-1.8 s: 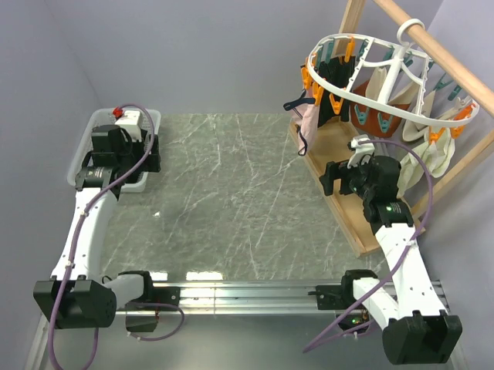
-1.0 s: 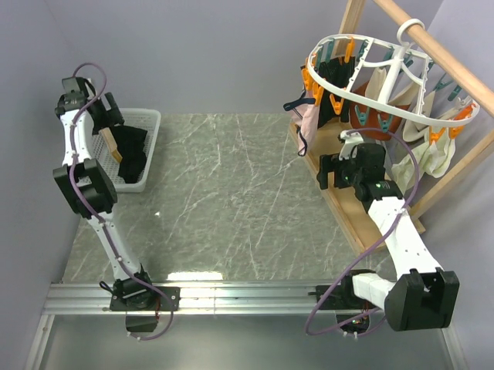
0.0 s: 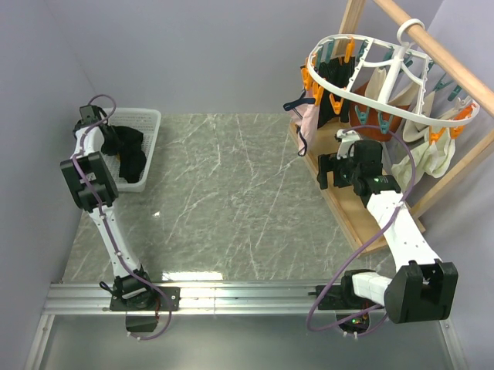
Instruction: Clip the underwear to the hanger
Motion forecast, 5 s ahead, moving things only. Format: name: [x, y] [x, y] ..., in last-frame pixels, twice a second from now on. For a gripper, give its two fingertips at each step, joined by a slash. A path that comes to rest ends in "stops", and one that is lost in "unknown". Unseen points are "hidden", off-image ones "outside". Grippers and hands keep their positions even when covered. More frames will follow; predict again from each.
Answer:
black underwear with beige waistband: [127, 151] [107, 121] [198, 148] [217, 235] [219, 236] [220, 236] [225, 225] [255, 206] [261, 209] [262, 214] [264, 216]
robot's left gripper: [120, 154]/[122, 153] [104, 103]/[104, 103] [199, 136]/[199, 136] [226, 222]/[227, 227] [195, 192]/[210, 210] [183, 195]/[202, 204] [183, 198]/[202, 204] [191, 197]/[207, 202] [223, 186]/[237, 190] [260, 187]/[271, 191] [270, 198]/[270, 198]
robot's right gripper: [318, 178]/[342, 172] [318, 176]/[343, 170] [316, 181]/[339, 172] [302, 202]/[317, 193] [278, 214]/[289, 211] [256, 215]/[264, 214] [257, 214]/[257, 214] [270, 193]/[270, 193] [288, 223]/[288, 223] [295, 231]/[295, 231] [295, 231]/[295, 231]

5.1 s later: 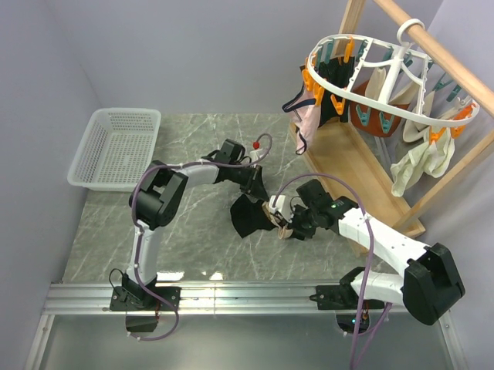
black underwear with beige waistband: [264, 217] [241, 197] [250, 207] [260, 217] [260, 217] [260, 217] [259, 214] [251, 189] [239, 220] stops
robot's left gripper: [268, 200]/[268, 200] [236, 182]/[236, 182] [231, 212]/[236, 215] [245, 190]/[245, 208] [266, 204]/[256, 218] [269, 210]/[259, 222] [259, 209]/[259, 209] [211, 160]/[211, 160] [200, 184]/[200, 184] [206, 189]/[206, 189] [199, 175]/[216, 181]
robot's right gripper: [295, 231]/[295, 231] [280, 214]/[280, 214] [295, 222]/[295, 222] [295, 223]/[295, 223] [296, 224]/[296, 224] [296, 224]/[296, 224] [297, 221]/[297, 221] [299, 197]/[299, 197] [295, 210]/[295, 210] [288, 209]/[288, 209] [284, 200]/[298, 191]

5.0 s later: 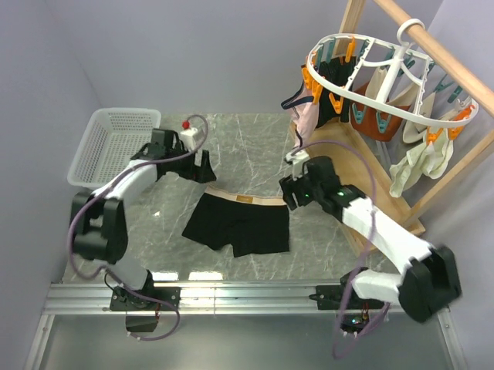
robot's left gripper: [199, 172]/[215, 178] [194, 134]/[212, 149] [262, 140]/[276, 164] [307, 131]/[318, 148] [332, 110]/[345, 126] [338, 104]/[350, 118] [342, 104]/[348, 112] [345, 113]/[348, 117] [346, 116]/[349, 120] stops
robot's right gripper: [284, 198]/[299, 188] [299, 195]/[323, 177] [313, 171]/[337, 161] [335, 116]/[355, 117] [337, 106]/[356, 109] [339, 107]/[358, 109] [341, 109]/[360, 111] [338, 116]/[355, 118] [332, 114]/[351, 116] [335, 109]/[350, 112] [339, 107]/[348, 109]

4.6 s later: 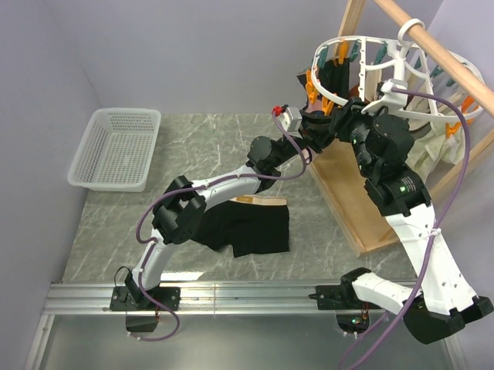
robot's left gripper: [346, 118]/[348, 122] [345, 118]/[348, 122] [336, 122]/[345, 139] [340, 109]/[348, 121] [346, 112]/[349, 116] [347, 113]/[350, 117] [344, 112]/[351, 122] [279, 148]/[290, 162] [202, 199]/[220, 200] [201, 197]/[222, 199] [208, 194]/[221, 196]

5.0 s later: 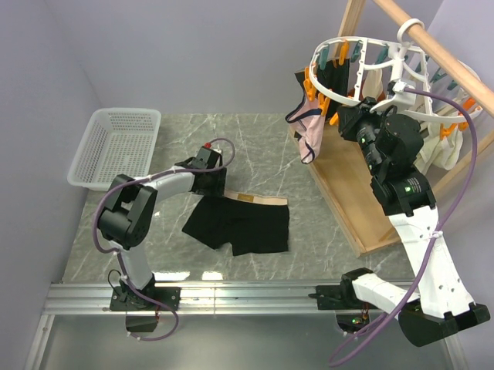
black underwear with beige waistband: [239, 220] [248, 227] [255, 233] [256, 233] [257, 233] [258, 227] [272, 211] [302, 193] [321, 182] [322, 176] [325, 169]
robot's left gripper: [206, 194]/[222, 196] [232, 196]/[232, 196] [232, 195]/[246, 201] [233, 197]/[251, 204] [240, 195]/[254, 202] [248, 201]/[248, 201] [271, 179]/[271, 179] [302, 168]/[302, 168] [324, 153]/[324, 153] [329, 147]/[329, 147] [331, 138]/[331, 138]

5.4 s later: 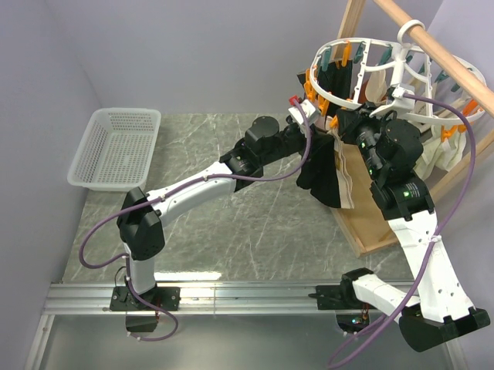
black underwear with beige waistband: [326, 168] [324, 166] [326, 165] [327, 164] [329, 161] [332, 156] [331, 155] [323, 148] [309, 135] [308, 137] [330, 154]
robot's left gripper: [332, 136]/[332, 136] [334, 132]/[334, 132] [336, 131]/[336, 131] [336, 130]/[336, 130] [338, 128]/[338, 128] [341, 121]/[341, 121] [338, 119]/[341, 123] [320, 106]/[331, 117] [303, 86]/[315, 95] [295, 97]/[308, 106] [300, 115]/[311, 131]
robot's right gripper: [340, 110]/[343, 111] [340, 110]/[343, 110] [340, 108]/[343, 109] [340, 108]/[344, 109] [338, 107]/[347, 108] [331, 110]/[349, 112] [328, 115]/[351, 115] [317, 137]/[340, 131] [316, 144]/[338, 135] [323, 133]/[344, 124] [348, 114]/[368, 110]

